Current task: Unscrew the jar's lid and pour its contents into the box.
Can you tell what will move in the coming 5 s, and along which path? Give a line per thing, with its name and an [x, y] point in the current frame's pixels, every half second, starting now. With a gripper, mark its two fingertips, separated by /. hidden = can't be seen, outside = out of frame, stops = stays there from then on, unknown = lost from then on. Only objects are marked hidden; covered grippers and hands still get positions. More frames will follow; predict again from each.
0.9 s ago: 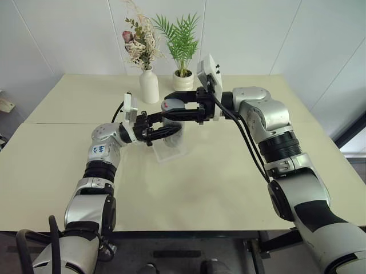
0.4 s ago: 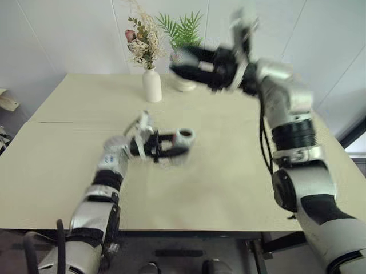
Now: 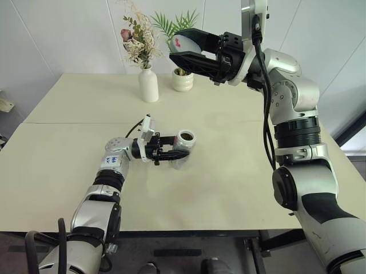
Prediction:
silver jar with red stripe: [183, 150] [181, 128] [162, 109] [152, 98] [147, 100] [146, 103] [145, 97] [147, 97] [150, 101] [152, 108] [153, 116]
round gray lid: [185, 46] [207, 63] [229, 114] [228, 148] [227, 159] stops
left gripper: [190, 153]/[186, 139] [189, 131]/[182, 118] [171, 111]/[161, 96] [162, 97]/[150, 85] [157, 99]/[145, 88] [155, 102]/[143, 90] [156, 98]/[143, 85] [159, 101]/[148, 85] [162, 105]/[155, 93] [162, 105]/[156, 105] [163, 108]/[157, 118]
right gripper: [169, 55]/[174, 33] [192, 70]/[200, 51] [214, 118]/[225, 105] [214, 150]/[226, 140] [217, 159]/[230, 152] [215, 158]/[232, 151] [214, 146]/[234, 135] [214, 138]/[232, 117] [222, 142]/[235, 117] [221, 146]/[234, 121] [220, 150]/[233, 126]

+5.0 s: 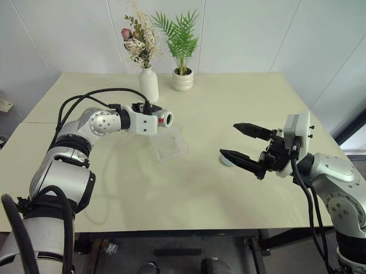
silver jar with red stripe: [153, 116] [155, 112] [160, 109] [158, 97] [139, 94] [126, 119] [126, 131] [124, 139] [122, 140] [120, 142] [117, 142]
left gripper: [163, 108]/[157, 118] [166, 110]/[155, 115] [172, 112]/[159, 111] [169, 102]/[157, 93] [149, 95]/[135, 84] [135, 114]/[119, 111] [135, 126]/[119, 123] [130, 138]/[115, 133] [121, 152]/[108, 143] [112, 166]/[102, 152] [94, 170]/[86, 152]
right gripper: [220, 150]/[233, 126] [220, 149]/[234, 124] [221, 148]/[234, 123] [222, 147]/[235, 122] [223, 147]/[235, 121] [224, 146]/[236, 119] [225, 146]/[235, 119] [226, 147]/[235, 120] [227, 151]/[234, 124] [228, 155]/[234, 128] [236, 160]/[240, 131]

